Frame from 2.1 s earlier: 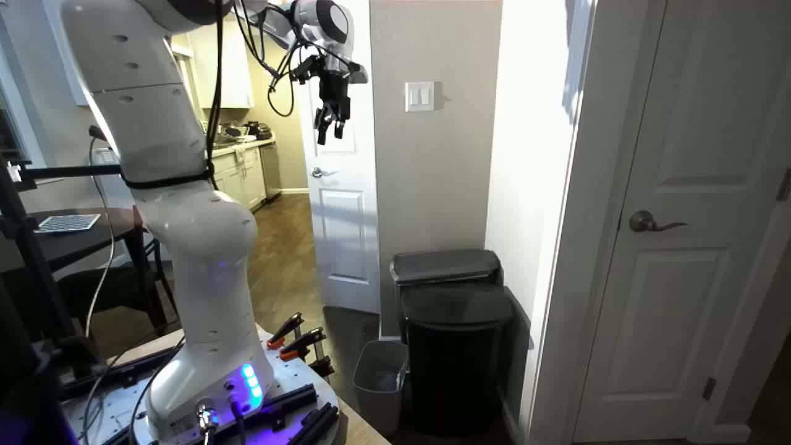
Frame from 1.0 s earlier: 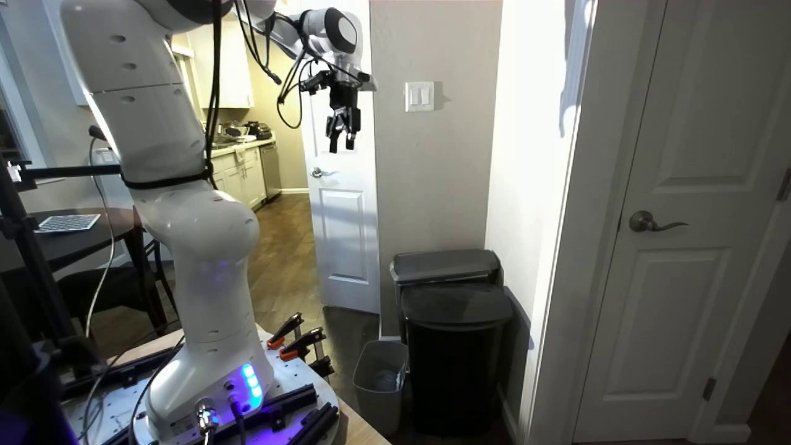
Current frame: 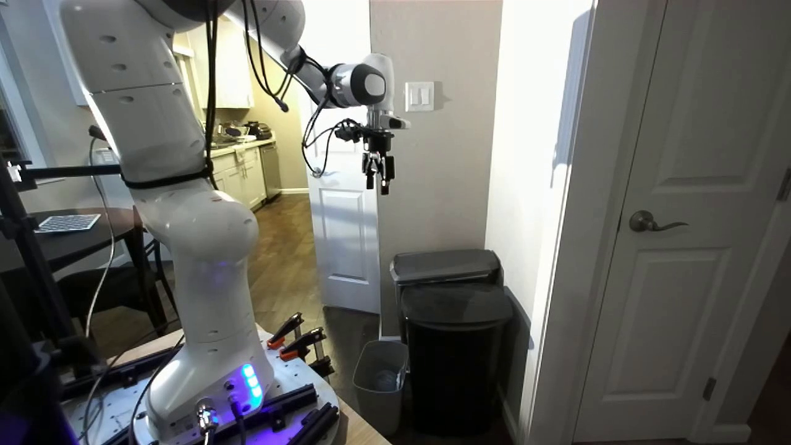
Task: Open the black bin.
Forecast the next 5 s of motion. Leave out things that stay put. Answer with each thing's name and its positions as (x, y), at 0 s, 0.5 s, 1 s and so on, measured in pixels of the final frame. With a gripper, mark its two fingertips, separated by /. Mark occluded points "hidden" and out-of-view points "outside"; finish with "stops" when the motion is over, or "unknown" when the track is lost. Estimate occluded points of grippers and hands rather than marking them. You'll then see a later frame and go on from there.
gripper: (384, 195)/(371, 190) (385, 194)/(372, 189) (408, 205)/(396, 193) (435, 211)/(425, 197) (456, 234)/(450, 217) (462, 259)/(458, 240) (472, 289)/(471, 268) (473, 295)/(472, 274) (473, 295)/(472, 274) (484, 311)/(484, 289) (488, 335)/(489, 312)

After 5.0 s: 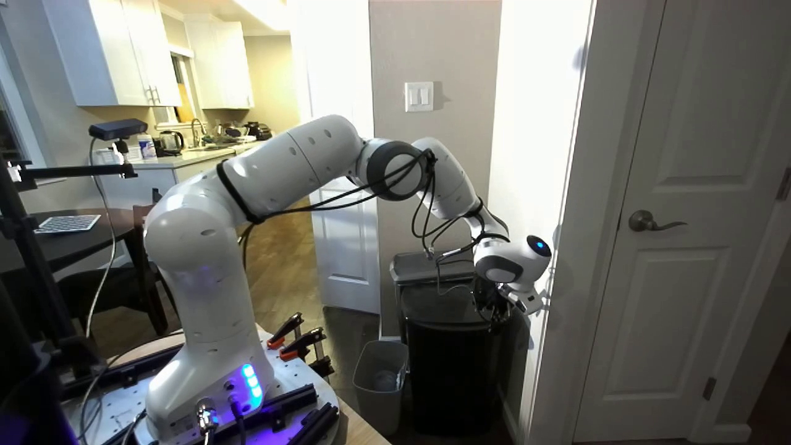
black bin lid: (455, 304) (455, 304) (455, 304) (455, 304) (455, 304) (455, 303) (455, 299) (455, 293) (455, 286) (455, 280) (455, 274)
gripper: (488, 335)/(489, 312) (486, 347)/(489, 323) (481, 345)/(488, 321) (479, 336)/(485, 311) (474, 335)/(479, 310) (477, 331)/(480, 306) (479, 320)/(482, 295) (480, 309)/(483, 284) (477, 297)/(478, 274) (479, 285)/(479, 262) (478, 273)/(478, 252)

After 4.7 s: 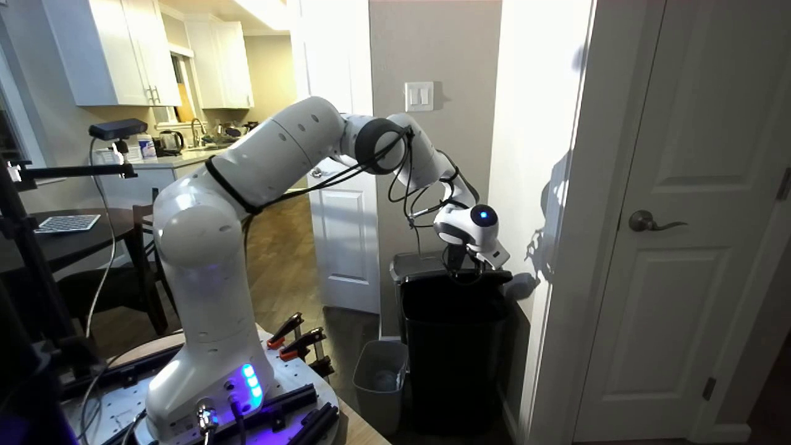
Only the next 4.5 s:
black bin lid: (455, 278) (455, 272) (455, 265) (454, 260) (454, 257) (453, 253) stops
gripper: (479, 281)/(479, 259) (475, 270)/(474, 249) (469, 257)/(466, 238) (461, 250)/(456, 232) (455, 240)/(447, 224) (449, 231)/(439, 216) (436, 220)/(425, 205) stops

